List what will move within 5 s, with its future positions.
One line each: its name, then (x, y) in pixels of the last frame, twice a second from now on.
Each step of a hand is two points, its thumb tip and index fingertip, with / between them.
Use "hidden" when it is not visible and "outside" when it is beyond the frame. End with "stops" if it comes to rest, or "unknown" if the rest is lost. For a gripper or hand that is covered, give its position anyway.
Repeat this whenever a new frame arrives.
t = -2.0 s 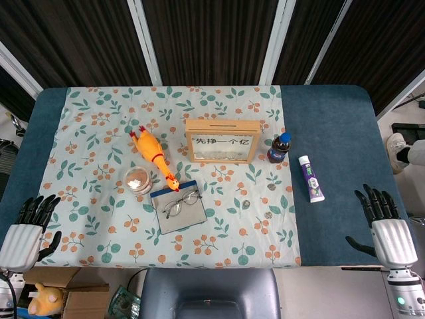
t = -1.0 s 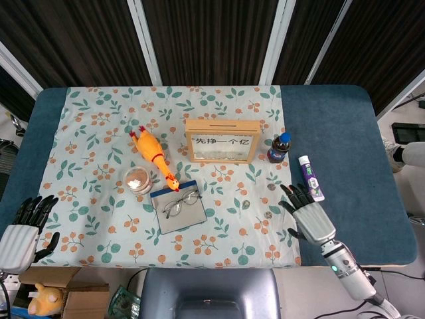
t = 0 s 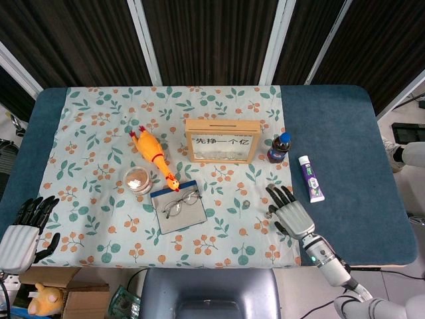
left robot hand: (58, 234)/(58, 199) (58, 234)/(58, 200) (57, 234)/(57, 200) (56, 234)/(56, 199) (55, 234)/(54, 199) (54, 233)/(54, 199) (54, 233)/(52, 198) (52, 233)/(51, 198) (52, 233)/(51, 198) (52, 230)/(50, 196) (49, 227)/(46, 192)
right robot hand: (276, 223)/(270, 209) (274, 222)/(269, 209) (272, 220)/(268, 209) (270, 220)/(267, 210) (270, 218)/(267, 210) (269, 213)/(266, 209) (267, 211)/(264, 206) (264, 208)/(263, 203) (261, 188)/(260, 184) (253, 130)/(253, 125) (239, 108)/(239, 103)

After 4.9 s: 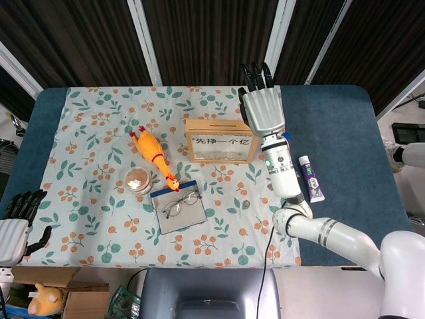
right robot hand: (241, 106)/(241, 101) (233, 118)/(231, 111) (230, 123)/(228, 116) (231, 124)/(229, 117) (230, 131)/(226, 118) (233, 160)/(227, 142) (255, 206)/(250, 190) (252, 208)/(249, 196) (251, 209)/(248, 199) stops

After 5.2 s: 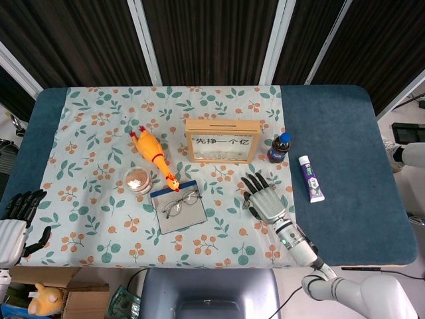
right robot hand: (250, 208)/(246, 199) (249, 207)/(246, 200) (248, 206)/(245, 200) (247, 205)/(244, 200) (245, 203)/(243, 198) (243, 202)/(241, 198) (241, 197)/(239, 193) (237, 164)/(235, 160) (227, 132)/(225, 127) (219, 119)/(216, 113) (222, 122)/(220, 116)

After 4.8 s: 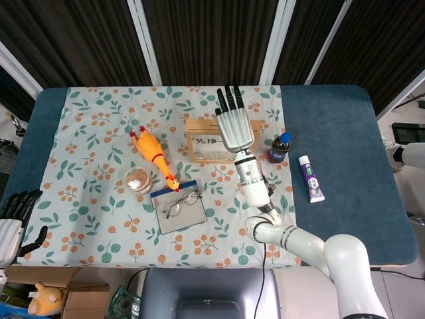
right robot hand: (220, 122)/(218, 116) (224, 123)/(222, 117) (224, 122)/(222, 117) (224, 122)/(222, 116) (224, 130)/(220, 116) (237, 161)/(228, 132) (278, 198)/(275, 175) (284, 191)/(283, 179) (282, 193)/(280, 181) (280, 194)/(276, 180) (278, 196)/(274, 182)

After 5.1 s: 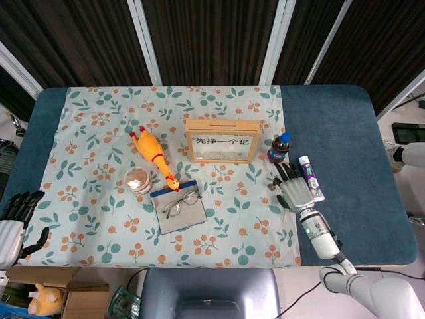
silver coin: (272, 187) (272, 187) (272, 187) (272, 187) (272, 187) (272, 187) (271, 188) (271, 188) (267, 184) (254, 166) (244, 130)
right robot hand: (278, 196)/(274, 183) (277, 195)/(273, 183) (276, 194)/(272, 183) (275, 193)/(271, 183) (274, 193)/(271, 184) (273, 191)/(271, 185) (272, 191)/(271, 186) (271, 191)/(270, 186) (267, 186)/(267, 182) (254, 169)/(254, 164) (240, 130)/(241, 125)

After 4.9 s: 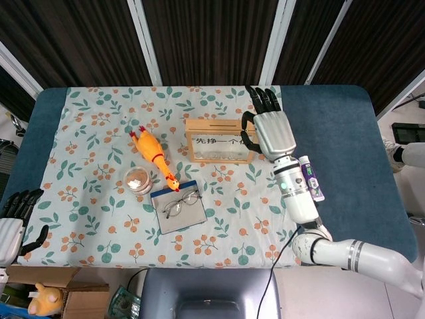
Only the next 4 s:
left robot hand: (46, 226)/(42, 191) (44, 225)/(41, 190) (45, 225)/(42, 190) (44, 225)/(40, 190) (43, 225)/(39, 189) (41, 225)/(37, 189) (41, 225)/(37, 189) (43, 225)/(38, 190) (52, 228)/(50, 194)
right robot hand: (243, 133)/(244, 128) (228, 117)/(229, 112) (238, 126)/(238, 120) (236, 126)/(236, 120) (234, 126)/(232, 120) (231, 127)/(228, 113) (229, 132)/(221, 100) (308, 188)/(305, 148) (354, 227)/(362, 185)

